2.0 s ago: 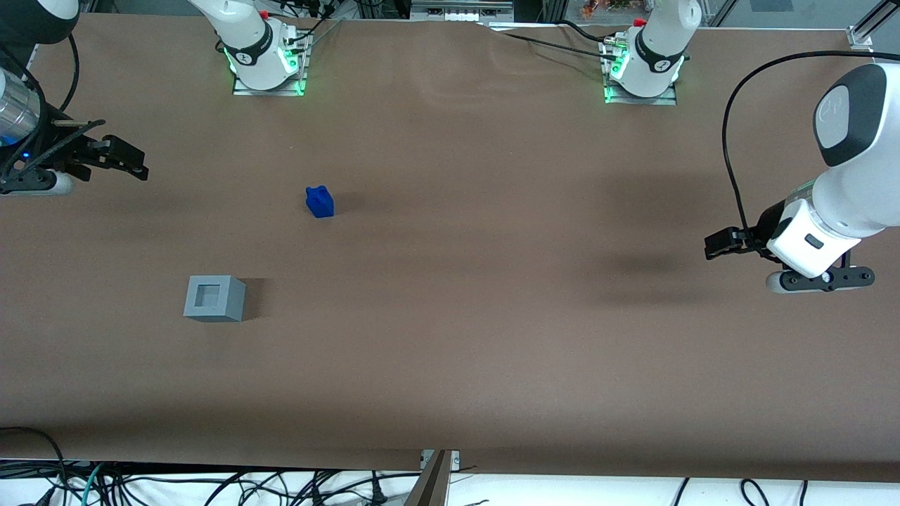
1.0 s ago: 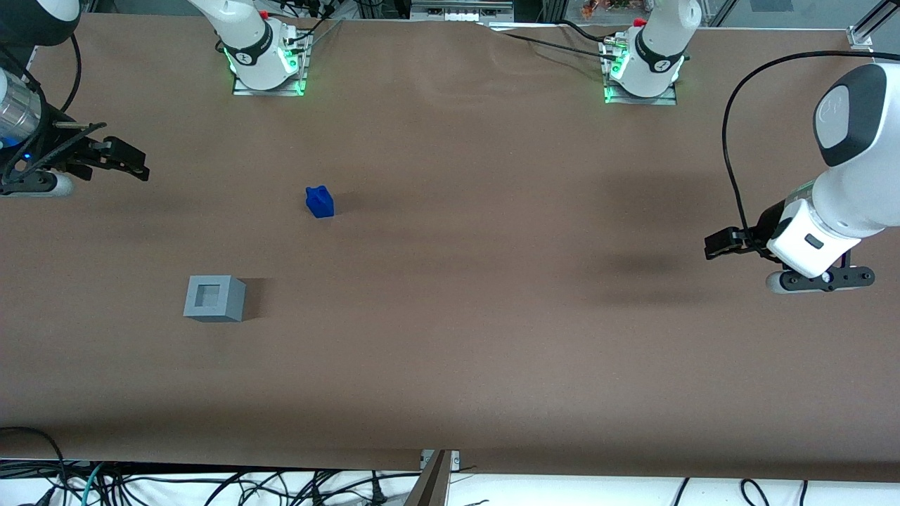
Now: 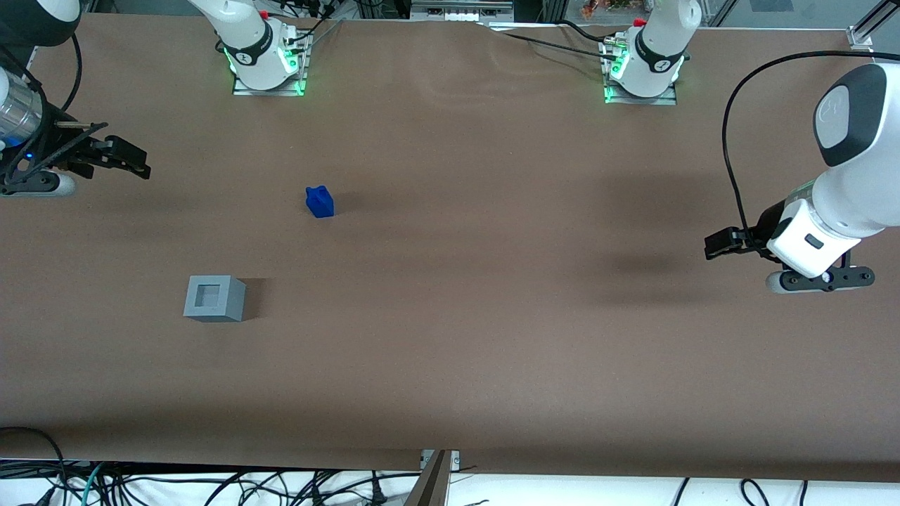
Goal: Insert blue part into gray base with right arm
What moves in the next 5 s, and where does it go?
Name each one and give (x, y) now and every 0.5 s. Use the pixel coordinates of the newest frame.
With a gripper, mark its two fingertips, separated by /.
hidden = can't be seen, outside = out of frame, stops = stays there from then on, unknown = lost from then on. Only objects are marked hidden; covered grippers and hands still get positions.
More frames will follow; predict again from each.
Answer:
blue part: (319, 201) (319, 201) (319, 201) (319, 201) (319, 201) (319, 201) (319, 201) (311, 204) (237, 220) (192, 274) (199, 289)
gripper: (94, 174)/(145, 175) (95, 173)/(146, 173) (173, 172)/(222, 165) (244, 203)/(287, 194) (296, 200)/(334, 196) (293, 198)/(331, 192) (302, 202)/(334, 197) (308, 204)/(327, 201) (222, 216)/(245, 213) (174, 272)/(197, 270) (184, 288)/(206, 286)

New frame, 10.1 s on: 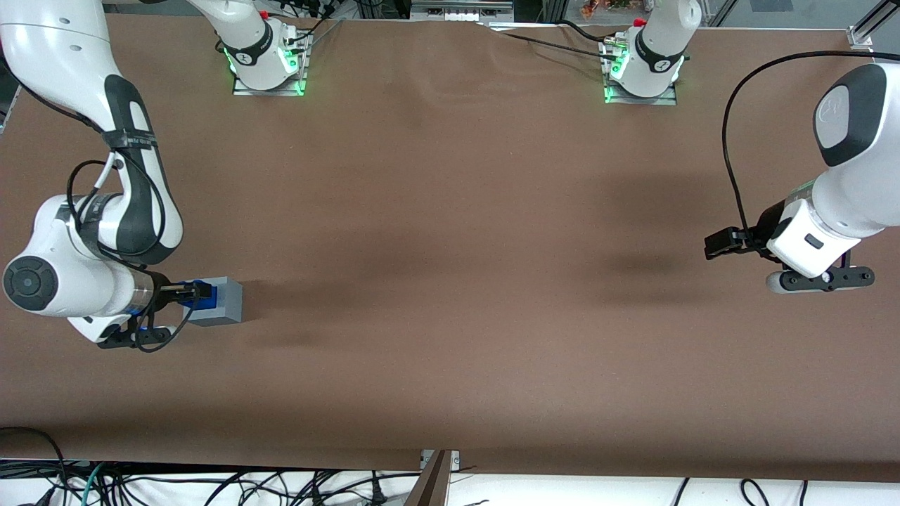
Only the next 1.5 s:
gripper: (173, 298)/(207, 294) (130, 258)/(177, 252) (86, 189)/(139, 186) (83, 181)/(135, 181)

